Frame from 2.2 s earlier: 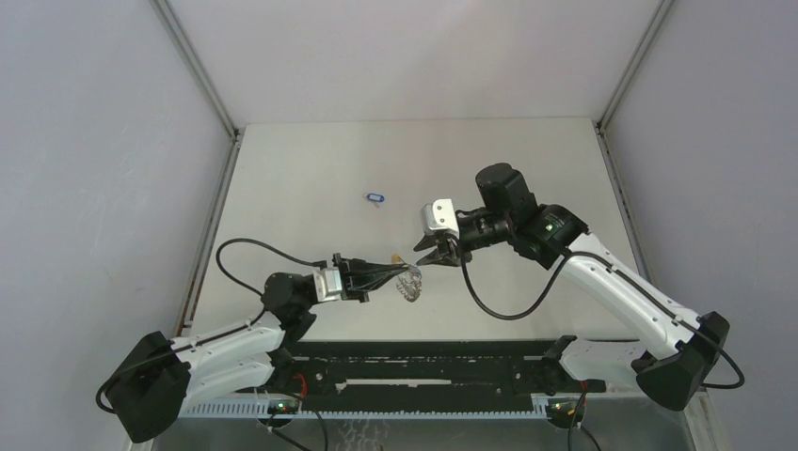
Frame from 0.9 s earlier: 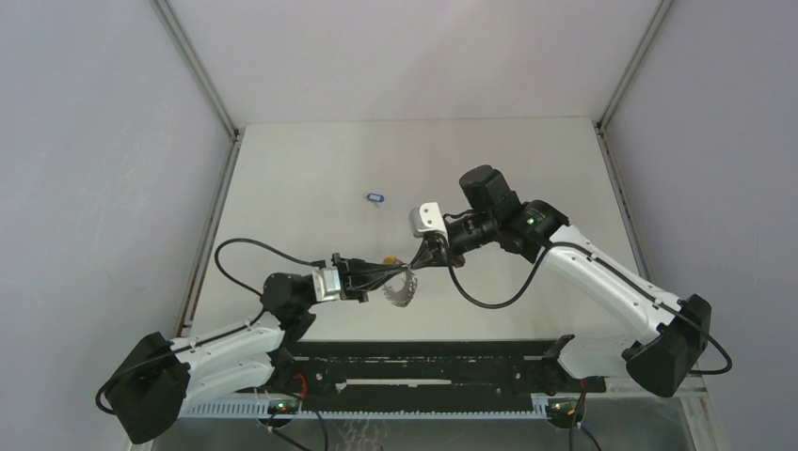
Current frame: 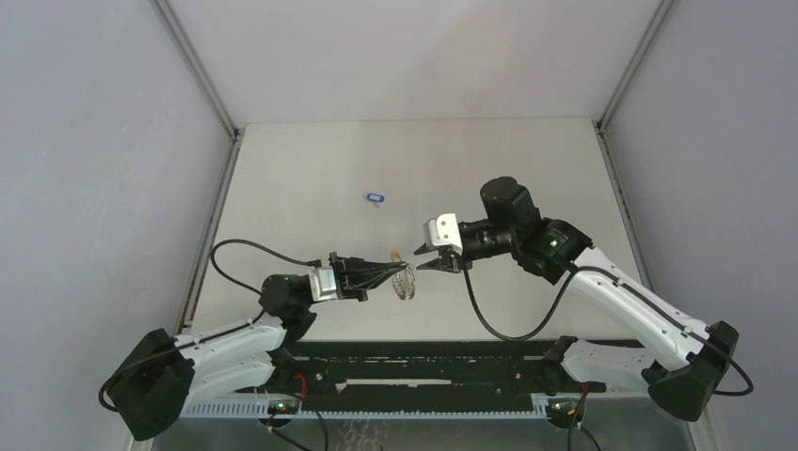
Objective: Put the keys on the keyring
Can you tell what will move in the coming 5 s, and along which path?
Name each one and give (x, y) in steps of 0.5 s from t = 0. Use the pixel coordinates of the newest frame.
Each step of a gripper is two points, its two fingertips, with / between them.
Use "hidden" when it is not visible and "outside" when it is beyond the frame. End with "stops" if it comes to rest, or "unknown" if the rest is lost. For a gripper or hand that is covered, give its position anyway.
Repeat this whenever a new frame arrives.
large metal keyring with yellow sleeve: (403, 275) (404, 273) (403, 273) (414, 262) (413, 270) stops

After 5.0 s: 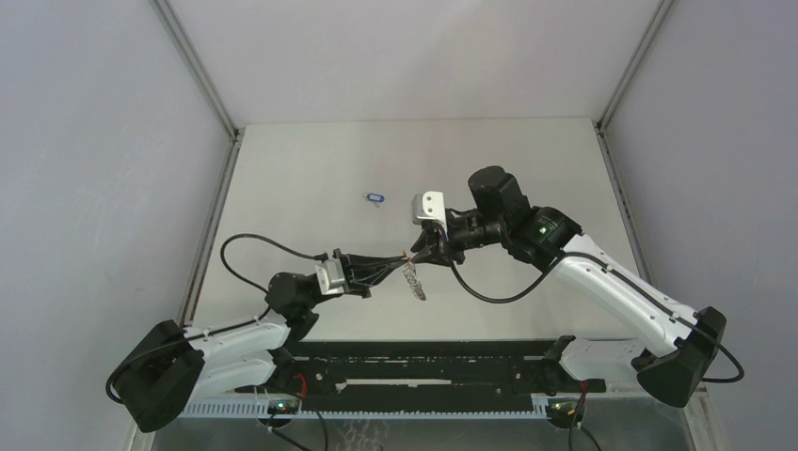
robot's right gripper: (411, 260)/(411, 252) (411, 257)/(410, 257) (408, 259)/(408, 259) (412, 265)/(411, 256) (406, 261)/(405, 252) (406, 261)/(406, 260) (420, 252)/(420, 251) (426, 258)/(426, 258) (424, 259)/(424, 259) stops

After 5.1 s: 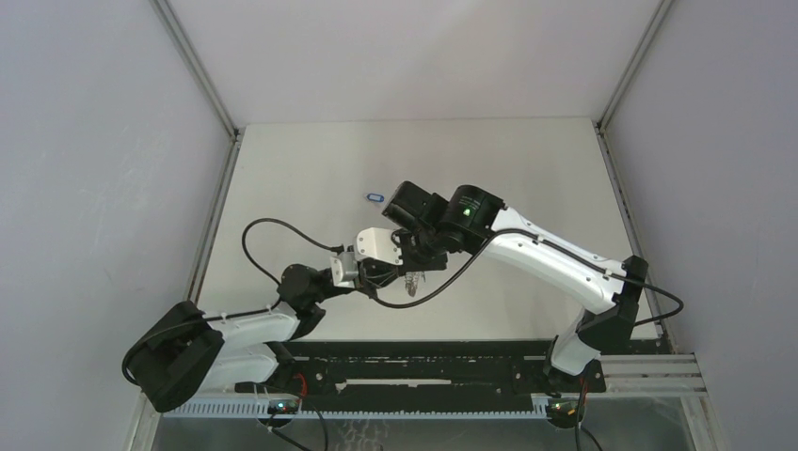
key with blue tag: (423, 274) (413, 266) (411, 264) stops
robot's left gripper: (416, 263)/(416, 263) (409, 257)/(409, 257) (406, 256)/(406, 256) (405, 256)/(405, 256) (404, 256)/(404, 256) stops
robot's right gripper: (420, 264)/(420, 263) (435, 258)/(435, 246) (415, 260)/(414, 248) (412, 256)/(411, 250) (411, 256)/(411, 255) (411, 258)/(411, 257) (414, 258)/(413, 254) (412, 260)/(410, 250) (407, 257)/(407, 255) stops

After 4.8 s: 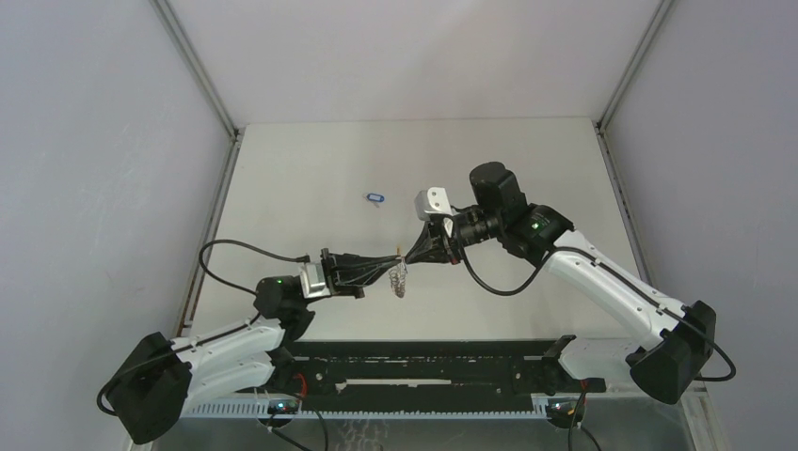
large metal keyring with yellow sleeve: (398, 272) (400, 273) (401, 273) (401, 271) (414, 260) (415, 262) (412, 269) (420, 271) (418, 270) (410, 269) (410, 269)
key with blue tag: (405, 267) (406, 266) (407, 266) (407, 268) (419, 256) (424, 259) (425, 270) (425, 269) (423, 266) (416, 263) (416, 263)
robot's left gripper: (399, 258)/(399, 258) (398, 258)/(398, 258) (400, 259)/(400, 259) (401, 258)/(401, 258) (404, 249)/(407, 260) (407, 252)/(411, 264) (414, 258)/(416, 267) (418, 262)/(419, 265) (416, 259)/(416, 259) (411, 254)/(411, 254) (409, 255)/(409, 255)
robot's right gripper: (405, 259)/(405, 259) (412, 258)/(411, 253) (408, 262)/(406, 252) (402, 260)/(401, 259) (417, 251)/(417, 250) (424, 261)/(424, 261) (422, 264)/(422, 263) (421, 265)/(421, 264) (429, 264)/(428, 253) (422, 260)/(421, 248) (415, 258)/(414, 252)

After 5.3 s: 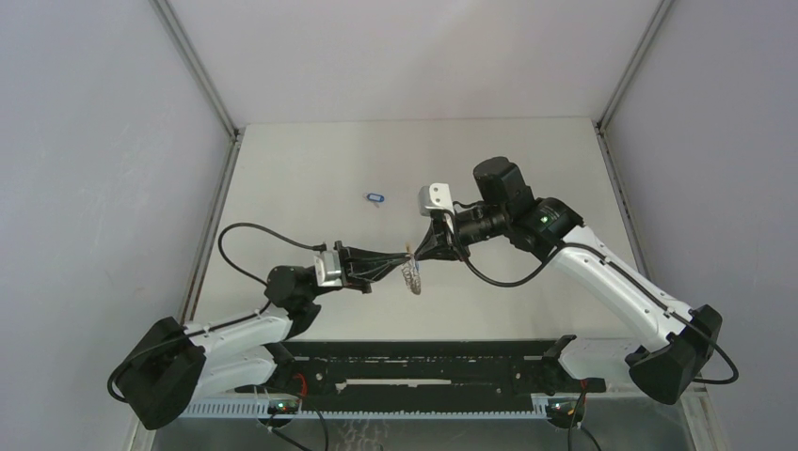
large metal keyring with yellow sleeve: (411, 269) (407, 267) (404, 268) (404, 269) (404, 268) (407, 269) (408, 268) (402, 263) (396, 263) (406, 265) (417, 263)
key with blue tag: (416, 265) (413, 261) (413, 260) (412, 261) (411, 262) (411, 264) (410, 263) (404, 259) (405, 260) hidden (435, 259)
robot's left gripper: (409, 255)/(409, 255) (407, 255)/(407, 255) (406, 255)/(406, 255) (407, 255)/(407, 255) (407, 254)/(407, 254) (407, 255)/(407, 255) (405, 254)/(405, 254) (402, 249)/(402, 249) (400, 253)/(400, 253) (431, 252)/(431, 252) (441, 245)/(446, 251)
robot's right gripper: (415, 256)/(415, 254) (416, 256)/(416, 256) (418, 259)/(418, 254) (415, 258)/(414, 249) (411, 256)/(411, 255) (410, 258)/(410, 257) (427, 263)/(429, 250) (422, 270)/(430, 249) (433, 264)/(449, 244) (462, 242)/(486, 229) (467, 236)/(493, 225)

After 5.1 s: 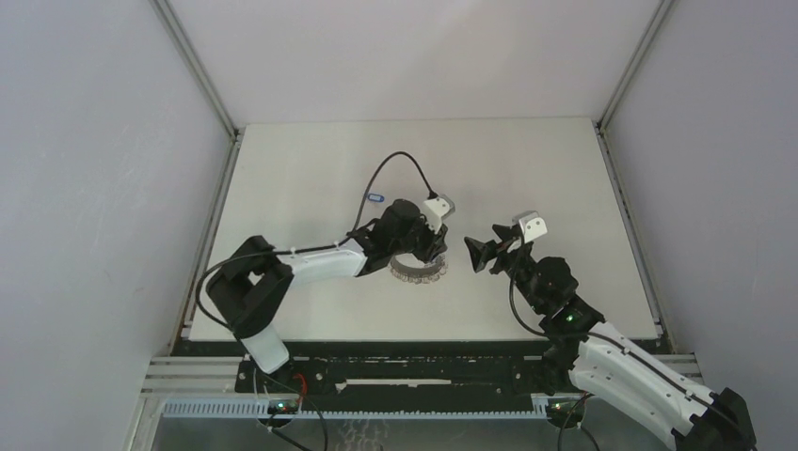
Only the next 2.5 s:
robot's left gripper: (439, 241)/(446, 247) (371, 230)/(401, 245) (287, 244)/(319, 241) (252, 267)/(285, 261) (255, 269)/(289, 264) unknown
robot's right gripper: (468, 236)/(493, 225) (483, 238)/(519, 229) (540, 238)/(577, 237) (561, 247)/(603, 248) (556, 249)/(598, 249) unknown

